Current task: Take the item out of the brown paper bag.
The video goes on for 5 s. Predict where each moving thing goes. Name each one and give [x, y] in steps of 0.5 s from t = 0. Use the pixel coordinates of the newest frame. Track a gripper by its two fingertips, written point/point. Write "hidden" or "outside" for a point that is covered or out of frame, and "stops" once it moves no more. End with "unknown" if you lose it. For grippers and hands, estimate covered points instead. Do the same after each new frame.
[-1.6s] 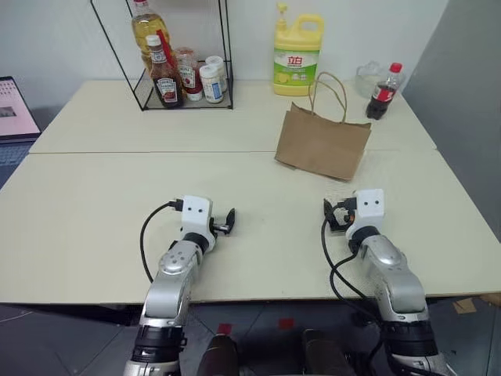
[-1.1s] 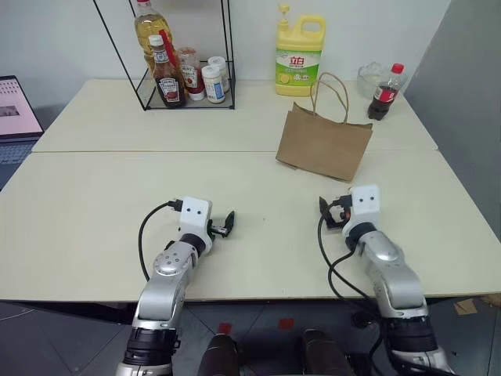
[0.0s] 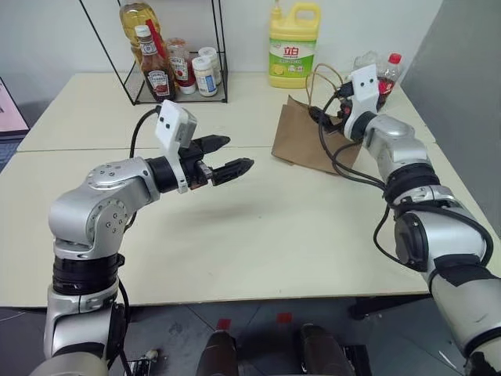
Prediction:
brown paper bag: [319, 137] [318, 139] [316, 140] [310, 139] [282, 138] [243, 148] [228, 153] [224, 155] [222, 159] [221, 164] [223, 165]
left gripper: [231, 139]/[254, 161] [225, 143]/[251, 164] [220, 147]/[248, 166] [218, 150]/[247, 169] [208, 174]/[237, 189] [191, 181]/[223, 193] [184, 179]/[218, 191] [183, 177]/[217, 188] [184, 176]/[218, 188] [187, 175]/[219, 188] [188, 172]/[221, 186]
right gripper: [308, 109]/[343, 89] [298, 108]/[326, 94] [291, 107]/[311, 98] [291, 103]/[295, 101] [255, 107]/[259, 105] [215, 112]/[218, 110] [197, 117]/[200, 114] [193, 118]/[196, 116] [190, 121]/[193, 116] [186, 125]/[191, 117] [198, 133]/[211, 113]

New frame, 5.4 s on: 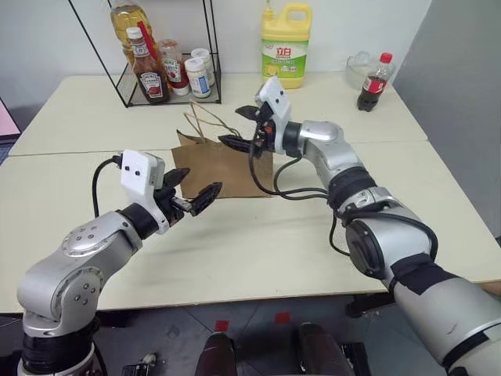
brown paper bag: [223, 165] [228, 165] [233, 164] [225, 175] [229, 204] [230, 216] stops
left gripper: [190, 169]/[222, 183] [179, 130]/[211, 141] [168, 90]/[200, 99] [203, 119]/[220, 146] [212, 171]/[228, 202] [209, 196]/[220, 230] [213, 215]/[209, 253] [216, 233]/[200, 274] [217, 231]/[199, 271] [220, 231]/[201, 272] [227, 230]/[212, 271]
right gripper: [218, 138]/[235, 110] [252, 157]/[274, 136] [285, 177]/[313, 161] [294, 173]/[323, 160] [301, 169]/[330, 157] [302, 172]/[329, 160] [299, 182]/[325, 167] [297, 191]/[322, 175] stops

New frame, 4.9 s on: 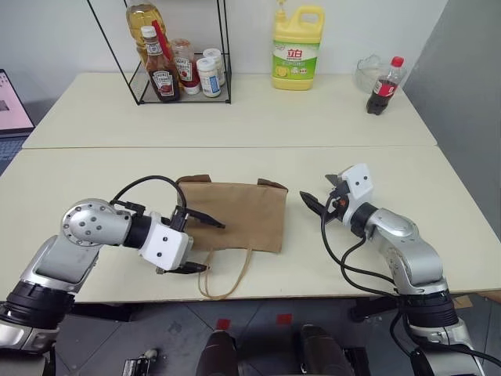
brown paper bag: [232, 216] [232, 216] [233, 214] [235, 205] [239, 201] [240, 199] [241, 197] [244, 193] [252, 189] [252, 189] [247, 196]
left gripper: [225, 226]/[211, 268] [234, 243]/[216, 281] [232, 244]/[229, 248] [239, 209]/[238, 213] [243, 204]/[242, 208] [245, 201]/[244, 205] [245, 201]/[244, 204] [242, 185]/[241, 189] [241, 172]/[241, 176] [239, 172]/[239, 176] [239, 188]/[238, 192]
right gripper: [300, 191]/[325, 175] [301, 190]/[326, 175] [305, 191]/[330, 175] [315, 261]/[327, 224] [281, 285]/[277, 249] [240, 281]/[233, 248] [239, 255]/[239, 251] stops

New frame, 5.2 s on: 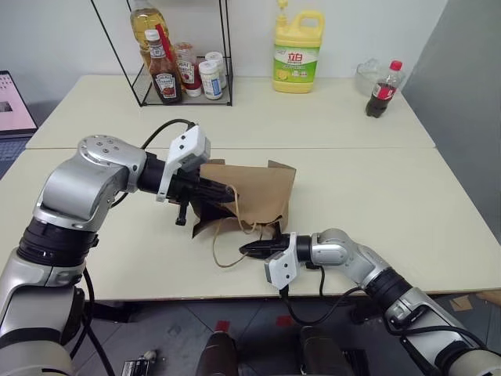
left gripper: [239, 194]/[237, 198] [252, 177]/[250, 181] [244, 164]/[243, 169] [240, 174]/[239, 183] [246, 185]/[244, 197] [250, 173]/[248, 177] [251, 139]/[250, 143] [240, 187]/[238, 202] [252, 187]/[246, 204] [254, 148]/[251, 155] [251, 106]/[251, 110]

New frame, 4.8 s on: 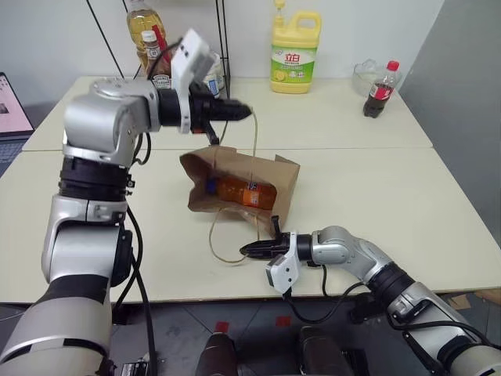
brown paper bag: [241, 189] [242, 189] [243, 190] [243, 190] [242, 189] [245, 189] [248, 189] [251, 188] [252, 187] [251, 183] [250, 178]
orange soda bottle: [243, 192] [244, 191] [244, 192] [244, 192] [242, 191] [242, 189] [243, 188] [243, 187] [252, 190] [264, 185] [315, 129]
left gripper: [252, 110]/[251, 114] [250, 99]/[250, 103] [256, 113]/[255, 116] [257, 115]/[256, 119] [256, 112]/[255, 116] [257, 110]/[257, 114] [259, 111]/[258, 114] [260, 111]/[259, 115] [257, 112]/[257, 116] [252, 112]/[251, 115] [247, 110]/[246, 114]
right gripper: [240, 252]/[240, 249] [241, 252]/[241, 249] [281, 263]/[278, 234] [235, 224]/[244, 188] [198, 217]/[211, 190] [212, 206]/[227, 182] [222, 205]/[233, 178] [231, 203]/[238, 174] [253, 204]/[253, 175] [270, 204]/[271, 166] [306, 151]/[330, 110]

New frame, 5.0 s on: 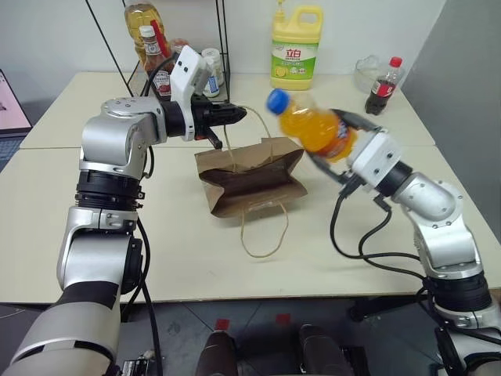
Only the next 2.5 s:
brown paper bag: [250, 178] [247, 179] [250, 178] [245, 166] [241, 154] [239, 152]
orange soda bottle: [315, 129] [372, 175] [361, 192] [360, 194] stops
left gripper: [247, 110]/[246, 114] [250, 112]/[249, 116] [251, 113]/[250, 117] [223, 96]/[234, 105] [195, 78]/[217, 93] [173, 70]/[200, 90]
right gripper: [306, 151]/[330, 110] [369, 191]/[380, 164] [358, 206]/[370, 178] [349, 191]/[369, 164] [340, 176]/[367, 151] [334, 172]/[365, 149]

